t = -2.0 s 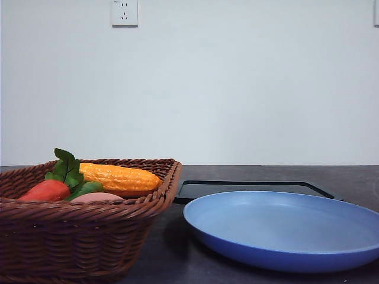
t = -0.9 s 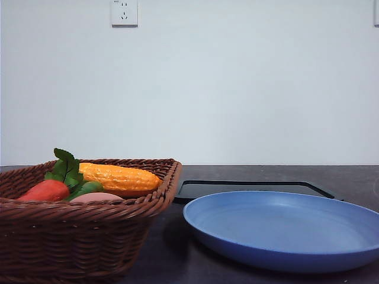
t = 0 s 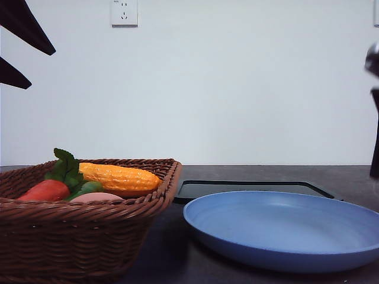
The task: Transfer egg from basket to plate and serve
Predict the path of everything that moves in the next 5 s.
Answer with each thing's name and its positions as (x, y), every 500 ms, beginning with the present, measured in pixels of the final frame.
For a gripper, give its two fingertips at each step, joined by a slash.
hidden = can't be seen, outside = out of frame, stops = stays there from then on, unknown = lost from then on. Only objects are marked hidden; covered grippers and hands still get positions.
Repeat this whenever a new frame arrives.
pinkish-brown egg: (97, 209) (97, 209) (97, 209) (97, 209) (97, 209) (98, 210) (118, 175) (160, 99) (233, 55) (286, 132) (290, 144)
blue plate: (288, 230) (288, 230) (288, 225) (293, 197) (294, 193) (294, 193) (292, 187) (288, 174) (279, 155) (279, 157) (281, 162)
robot's left gripper: (32, 80)/(48, 55) (32, 80)/(48, 55) (32, 83)/(49, 56) (68, 111)/(78, 98) (110, 210)/(117, 218) (117, 228)/(122, 237) (115, 230)/(116, 234) (137, 135)/(140, 136) (251, 49)/(258, 43) (309, 139)/(320, 137) (300, 155)/(333, 151)
robot's right gripper: (373, 171)/outside (344, 221)/(363, 232) (356, 224)/(356, 224) (358, 185)/(358, 185) (361, 179)/(361, 179) (361, 179)/(361, 179) (361, 179)/(361, 179) (367, 175)/(367, 175) (351, 160)/(351, 160) (352, 161)/(352, 161) (360, 166)/(360, 166)

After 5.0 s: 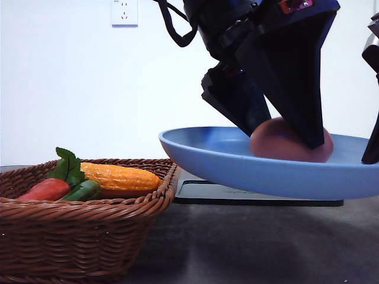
pinkish-brown egg: (291, 144) (274, 150) (257, 156) (242, 165) (235, 179) stops
blue plate: (281, 162) (273, 163) (264, 163) (258, 167) (255, 183) stops
robot's left gripper: (301, 155)/(334, 151) (222, 29)/(242, 10) outside outside outside outside outside (51, 11)/(51, 11) (11, 39)/(11, 39) (7, 36)/(7, 36) outside
robot's right gripper: (359, 166)/(359, 166) (376, 177)/(376, 177) (331, 157)/(331, 157) (298, 170)/(298, 170) (294, 187)/(307, 194) (303, 161)/(315, 167) (324, 65)/(324, 65) outside (302, 65)/(302, 65) (301, 73)/(301, 73) (301, 73)/(301, 73)

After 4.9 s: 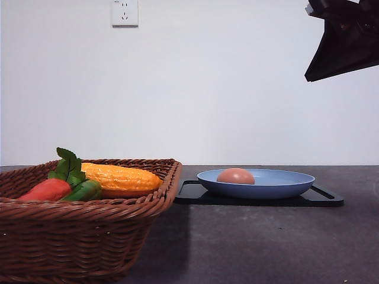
robot's right gripper: (301, 74)/(301, 74) (301, 73)/(301, 73) (301, 73)/(301, 73) (301, 72)/(301, 72) (301, 73)/(301, 73) outside outside outside stops

